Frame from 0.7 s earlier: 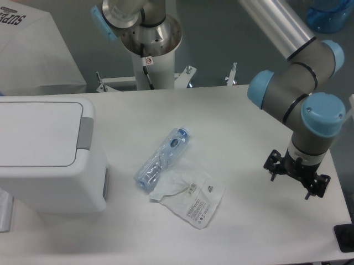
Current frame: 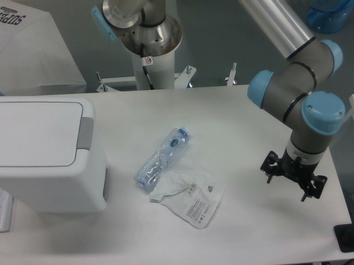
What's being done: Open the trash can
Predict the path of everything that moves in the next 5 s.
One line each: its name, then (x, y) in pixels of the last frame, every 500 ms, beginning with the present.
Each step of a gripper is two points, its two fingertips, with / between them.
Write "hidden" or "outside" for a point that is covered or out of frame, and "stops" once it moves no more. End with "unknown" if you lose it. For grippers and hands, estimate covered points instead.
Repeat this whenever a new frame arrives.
gripper: (302, 197)/(270, 181) (293, 198)/(258, 186) (283, 191)/(248, 182) (274, 194)/(237, 186) (223, 189)/(182, 180) (168, 163)/(128, 149) (140, 154)/(101, 138) (130, 154)/(93, 138) (130, 153)/(92, 138) (123, 152)/(85, 136) (123, 153)/(85, 137)

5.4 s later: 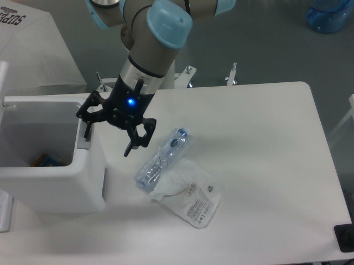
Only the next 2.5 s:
gripper: (123, 154)/(85, 138) (127, 156)/(87, 138) (196, 176)/(157, 159) (279, 185)/(242, 170) (291, 187)/(260, 169) (289, 187)/(258, 168)

